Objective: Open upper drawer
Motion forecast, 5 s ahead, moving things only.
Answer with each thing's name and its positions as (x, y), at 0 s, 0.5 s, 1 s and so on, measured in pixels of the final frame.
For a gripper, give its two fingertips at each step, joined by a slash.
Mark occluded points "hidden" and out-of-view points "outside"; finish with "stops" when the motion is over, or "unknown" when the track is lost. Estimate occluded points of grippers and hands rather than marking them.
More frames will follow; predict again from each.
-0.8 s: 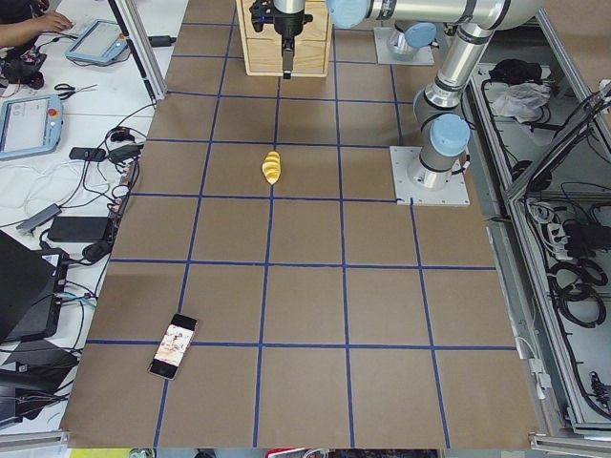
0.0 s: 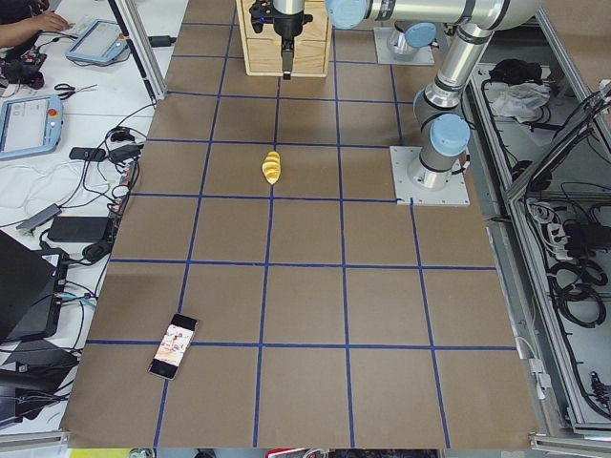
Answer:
robot gripper: (287, 78)/(287, 71) (287, 79)/(287, 71) (283, 74)/(283, 67) (280, 68)/(279, 61) (277, 61)/(276, 56) (281, 50)/(280, 45) (285, 43)/(284, 39) (285, 46)/(284, 42) (284, 49)/(283, 44) (282, 52)/(281, 47) (279, 55)/(279, 50)

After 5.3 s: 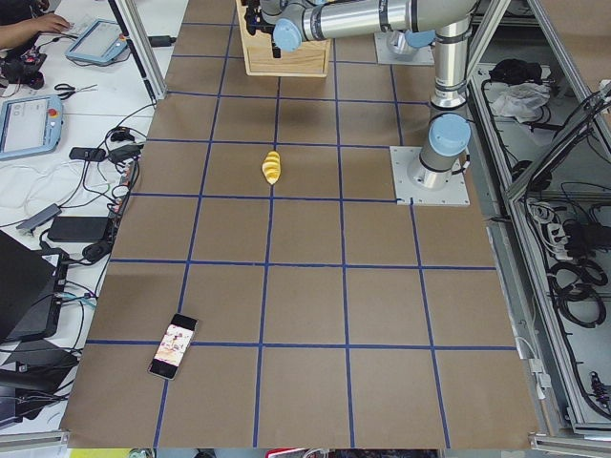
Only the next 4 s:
wooden drawer with black handle: (285, 21) (285, 27) (284, 32) (284, 39) (283, 43) (283, 47) stops
robot gripper: (277, 57)/(277, 52) (275, 65)/(274, 59) (273, 72)/(272, 66) (273, 79)/(272, 73) (276, 79)/(275, 73) (282, 76)/(281, 70) (286, 74)/(285, 68) (280, 76)/(280, 69) (274, 77)/(275, 71)

